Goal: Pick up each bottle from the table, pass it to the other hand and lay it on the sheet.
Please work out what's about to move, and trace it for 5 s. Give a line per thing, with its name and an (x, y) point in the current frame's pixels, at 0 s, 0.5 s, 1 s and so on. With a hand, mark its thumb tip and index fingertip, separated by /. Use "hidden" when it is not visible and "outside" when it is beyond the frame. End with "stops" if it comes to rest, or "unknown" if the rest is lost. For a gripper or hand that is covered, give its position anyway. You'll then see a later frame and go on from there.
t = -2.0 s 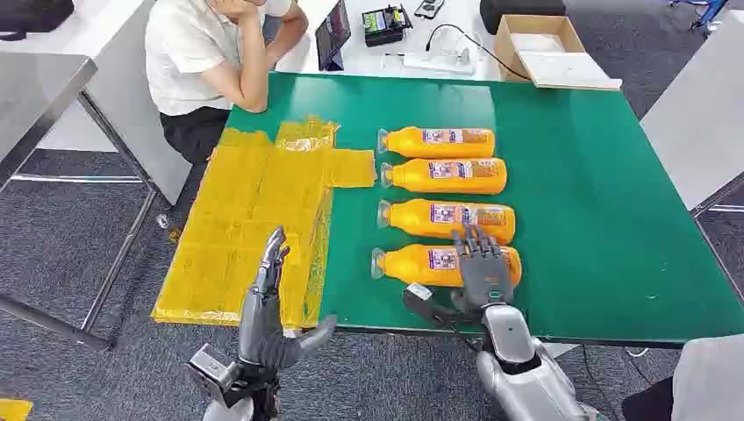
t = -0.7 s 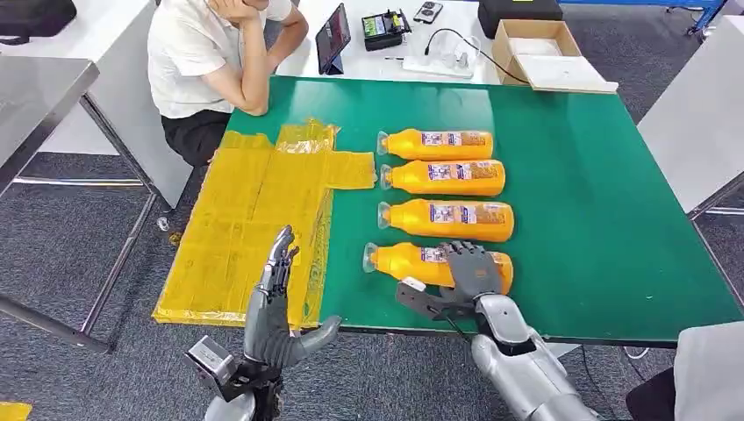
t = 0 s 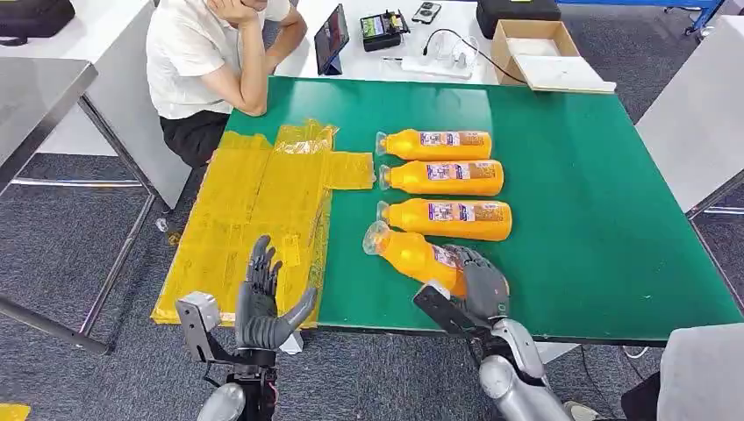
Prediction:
orange detergent bottle: (432, 262) (424, 241) (403, 238) (375, 245) (325, 278) (325, 279) (320, 280) (318, 280) (285, 262) (255, 236) (266, 230)
left robot hand: (314, 290)/(266, 237) (331, 304)/(294, 264) (337, 304)/(300, 260) (344, 304)/(306, 254) (345, 297)/(314, 242) (345, 299)/(320, 243) (338, 292)/(321, 250) (335, 290)/(321, 252) (309, 272)/(284, 234) (278, 257)/(254, 211) (283, 250)/(290, 213)
right robot hand: (439, 293)/(448, 245) (425, 274)/(445, 224) (403, 270)/(424, 221) (382, 280)/(396, 231) (355, 312)/(345, 258) (353, 313)/(344, 258) (350, 314)/(338, 256) (347, 321)/(328, 255) (329, 342)/(337, 260) (319, 348)/(350, 263) (326, 336)/(359, 256)

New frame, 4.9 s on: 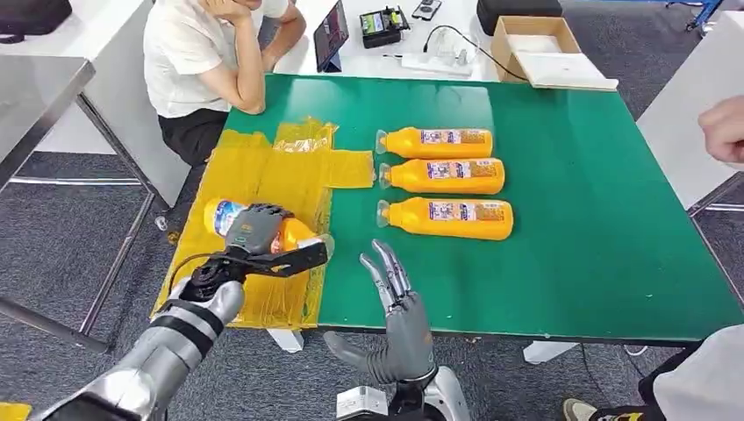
orange detergent bottle: (266, 230) (263, 230) (272, 234) (281, 238) (281, 238) (281, 238) (281, 238) (282, 236) (279, 138) (278, 120) (238, 85)
orange detergent bottle: (449, 219) (449, 219) (449, 219) (449, 219) (464, 228) (479, 237) (484, 242) (484, 242) (493, 242) (499, 234) (467, 230)
left robot hand: (282, 250)/(289, 213) (285, 251)/(291, 215) (297, 246)/(284, 202) (309, 241)/(277, 188) (286, 256)/(237, 198) (274, 271)/(210, 206) (285, 270)/(224, 204) (292, 271)/(235, 204) (305, 276)/(256, 206) (312, 277)/(266, 206) (299, 285)/(255, 226)
right robot hand: (327, 336)/(360, 256) (321, 335)/(356, 256) (326, 343)/(354, 267) (331, 350)/(352, 278) (418, 305)/(452, 242) (481, 263)/(521, 209) (467, 268)/(502, 217) (470, 270)/(501, 212) (509, 269)/(529, 221) (518, 265)/(539, 226) (479, 280)/(500, 237)
human hand on the left: (236, 6)/(202, 1) (238, 6)/(206, 1) (250, 8)/(223, 4) (262, 9)/(241, 7) (344, 126)/(334, 134) (415, 222)/(413, 237) (421, 213)/(414, 240) (321, 220)/(306, 254) (306, 121)/(302, 147) (295, 112)/(289, 129) (242, 65)/(241, 98)

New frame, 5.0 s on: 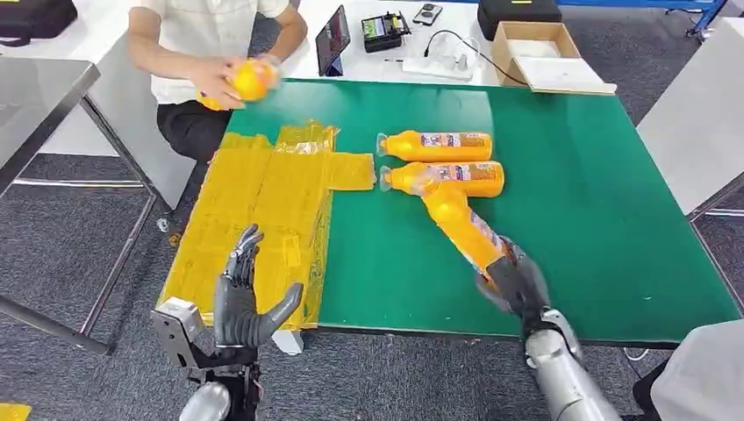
orange detergent bottle: (238, 85) (278, 120) stops
orange detergent bottle: (467, 230) (416, 241) (327, 255) (300, 273) (297, 276) (298, 276) (253, 252) (212, 230) (271, 242) (282, 240) (282, 240)
left robot hand: (299, 285)/(255, 226) (309, 302)/(274, 245) (335, 304)/(296, 250) (333, 295)/(304, 235) (332, 294)/(308, 240) (331, 293)/(312, 248) (292, 269)/(238, 238) (221, 250)/(214, 205) (279, 261)/(284, 217) (299, 264)/(306, 208) (281, 257)/(265, 202)
right robot hand: (479, 280)/(500, 237) (428, 293)/(451, 242) (353, 308)/(363, 245) (332, 324)/(340, 260) (326, 327)/(338, 258) (322, 329)/(338, 255) (329, 345)/(329, 273) (329, 355)/(319, 276) (325, 351)/(306, 273) (317, 345)/(307, 269) (335, 346)/(339, 269)
human hand on the left: (242, 65)/(241, 98) (279, 58)/(282, 71) (238, 65)/(237, 84) (247, 58)/(253, 70) (245, 58)/(252, 68) (243, 58)/(250, 67) (243, 58)/(250, 67) (250, 56)/(256, 65) outside outside outside
second person's hand: outside outside outside outside outside outside outside (695, 252)/(667, 223) (688, 231)/(654, 208) (741, 198)/(731, 172) outside

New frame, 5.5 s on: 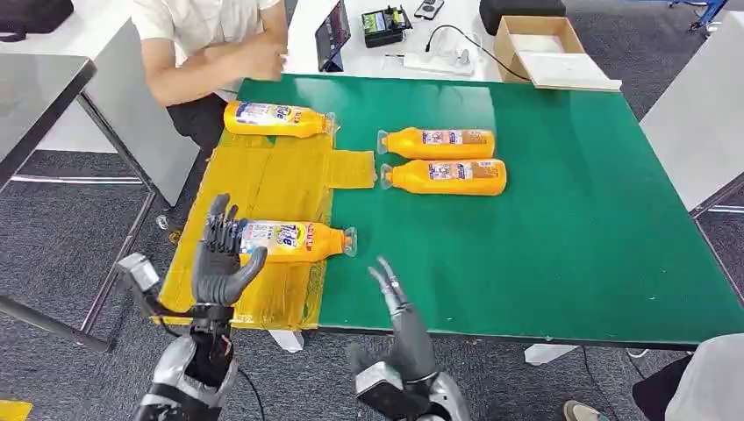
orange detergent bottle: (282, 240) (282, 240) (282, 240) (282, 240) (270, 169) (263, 139) (264, 157) stops
orange detergent bottle: (445, 177) (450, 180) (481, 232) (480, 236) (485, 238) (488, 240) (488, 241) (460, 242) (389, 244) (317, 247) (296, 263)
left robot hand: (263, 250)/(224, 195) (250, 282)/(191, 207) (270, 283)/(211, 199) (288, 283)/(235, 198) (296, 286)/(246, 199) (301, 287)/(254, 199) (303, 287)/(255, 199) (306, 291)/(257, 207) (314, 300)/(267, 224) (323, 309)/(277, 241) (318, 304)/(276, 228)
right robot hand: (352, 347)/(371, 269) (451, 301)/(492, 239) (480, 269)/(513, 209) (474, 263)/(505, 215) (487, 264)/(515, 215) (498, 267)/(523, 221) (505, 271)/(526, 230) (480, 278)/(498, 232) (412, 288)/(426, 234) (344, 299)/(355, 236) (327, 315)/(333, 248)
human hand on the left: (279, 49)/(284, 65) (385, 156)/(382, 174) (426, 215)/(427, 240) (322, 208)/(317, 234) (293, 146)/(284, 164) (279, 124)/(269, 137) (286, 147)/(276, 161) stops
human hand on the right: outside (173, 105)/(170, 114) (166, 100)/(169, 109) (162, 87)/(165, 97) outside outside outside outside outside outside outside
second person's hand: outside outside (742, 95)/(731, 81) outside outside (728, 129)/(711, 108) (735, 133)/(715, 114) outside outside outside outside

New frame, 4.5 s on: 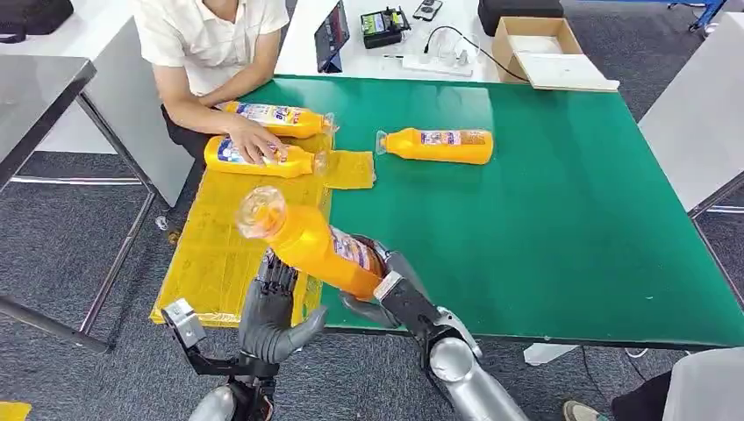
orange detergent bottle: (317, 247) (296, 263) (288, 265) (298, 278) (292, 279) (263, 266) (239, 250) (247, 240) (252, 234) stops
orange detergent bottle: (438, 144) (438, 144) (438, 144) (438, 144) (438, 144) (438, 144) (438, 144) (438, 144) (440, 146) (445, 152) (449, 162)
left robot hand: (323, 309)/(277, 241) (318, 304)/(276, 228) (312, 298)/(267, 238) (309, 315)/(267, 262) (300, 311)/(263, 259) (274, 290)/(253, 242) (256, 268)/(257, 222) (271, 267)/(269, 208) (267, 267)/(260, 202) (235, 270)/(218, 205) (215, 272)/(188, 209)
right robot hand: (344, 299)/(355, 236) (327, 315)/(333, 248) (313, 323)/(324, 258) (314, 344)/(329, 267) (344, 337)/(348, 255) (436, 326)/(446, 238) (503, 317)/(518, 228) (492, 311)/(508, 232) (480, 303)/(504, 234) (464, 292)/(511, 233) (453, 283)/(515, 232)
human hand on the left: (286, 148)/(276, 160) (290, 144)/(280, 158) (269, 124)/(269, 139) (233, 167)/(234, 182) (221, 192)/(221, 207) (216, 191)/(214, 207) (214, 192)/(209, 207) (216, 190)/(211, 206) (254, 182)/(248, 198) (345, 162)/(335, 179) (407, 150)/(393, 168)

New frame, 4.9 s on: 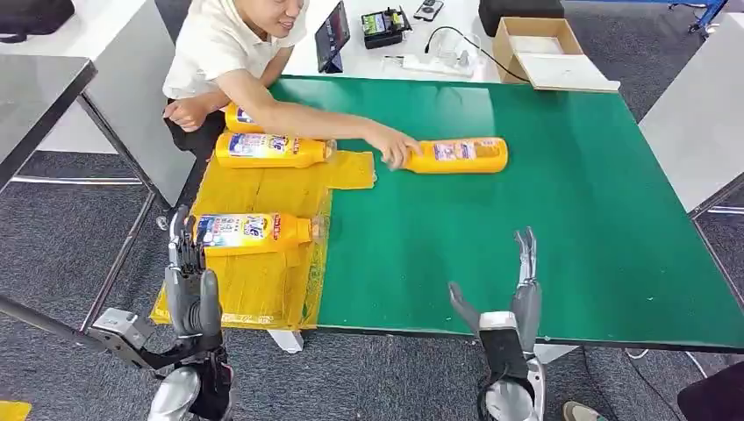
orange detergent bottle: (252, 234) (251, 227) (250, 220) (250, 209) (255, 186) stops
orange detergent bottle: (449, 156) (449, 185) (450, 215) (449, 238) (448, 236) (448, 236) (455, 235) (463, 232) (463, 221) (427, 206) (335, 234)
left robot hand: (209, 272)/(184, 208) (240, 273)/(204, 214) (271, 273)/(224, 219) (298, 274)/(243, 224) (309, 277)/(258, 227) (309, 279)/(258, 229) (313, 278)/(263, 229) (316, 277)/(267, 229) (314, 277)/(266, 231) (315, 281)/(285, 241) (332, 285)/(288, 230)
right robot hand: (452, 284)/(517, 233) (456, 281)/(507, 228) (460, 279)/(497, 223) (462, 274)/(487, 219) (458, 265)/(482, 216) (460, 263)/(482, 216) (472, 265)/(493, 221) (483, 266)/(503, 225) (479, 262)/(500, 223) (422, 256)/(453, 215) (362, 280)/(379, 228)
human hand on the left: (418, 147)/(405, 164) (361, 166)/(347, 184) (304, 186)/(290, 205) (259, 195)/(247, 217) (260, 150)/(257, 179) (242, 54)/(248, 72) (244, 52)/(250, 67) (246, 52)/(252, 63) (247, 52)/(253, 64) (244, 47)/(250, 58) (245, 45)/(251, 57)
human hand on the right: (169, 107)/(166, 115) (171, 110)/(168, 119) (173, 114)/(170, 123) (173, 117)/(170, 126) (168, 119)/(169, 129) (173, 128)/(170, 137) (173, 128)/(170, 137) (173, 127)/(169, 137) (169, 125)/(166, 133) stops
second person's hand: outside outside outside (736, 168)/(716, 161) (737, 165)/(723, 151) (717, 177)/(699, 153) (730, 171)/(712, 153) (739, 166)/(722, 153) outside outside outside

